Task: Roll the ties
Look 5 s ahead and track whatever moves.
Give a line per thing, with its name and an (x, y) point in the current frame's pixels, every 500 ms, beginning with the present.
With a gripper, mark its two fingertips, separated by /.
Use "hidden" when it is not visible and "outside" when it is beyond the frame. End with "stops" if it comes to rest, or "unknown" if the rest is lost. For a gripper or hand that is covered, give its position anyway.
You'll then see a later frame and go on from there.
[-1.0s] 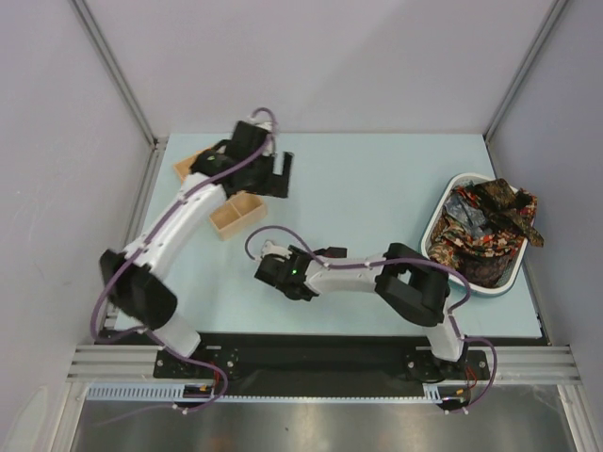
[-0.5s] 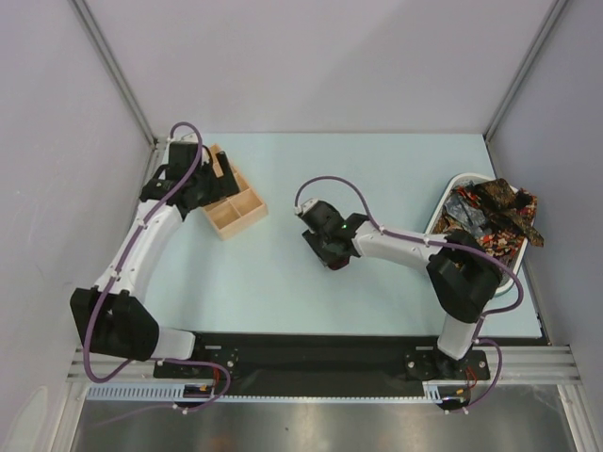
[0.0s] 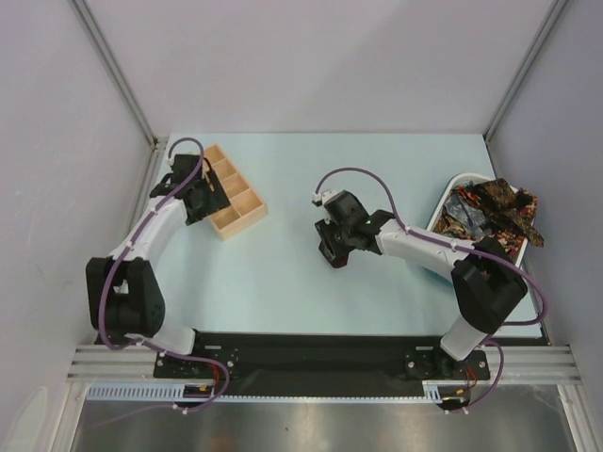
dark maroon rolled tie: (335, 255) (334, 251) (333, 223) (338, 211) (352, 202) (340, 199) (324, 202) (315, 204) stops
wooden compartment box: (220, 192) (220, 192) (245, 202) (286, 225) (306, 246) stops
robot's left gripper: (201, 217)/(225, 206) (213, 229)/(223, 223) (230, 239)/(231, 239) (263, 265)/(263, 265) (278, 286)/(281, 286) (275, 282)/(300, 279) (264, 264)/(289, 258) (261, 267)/(285, 262) (260, 267)/(285, 262) (260, 267)/(284, 262) (258, 256)/(288, 253)
robot's right gripper: (328, 252)/(338, 246) (328, 247)/(339, 242) (328, 219)/(339, 214) (335, 207)/(347, 204) (346, 197)/(358, 195) (333, 193)/(345, 191) (313, 196)/(324, 193) (307, 205)/(318, 203) (307, 208)/(323, 206) (303, 205)/(326, 201) (323, 202)/(355, 196)

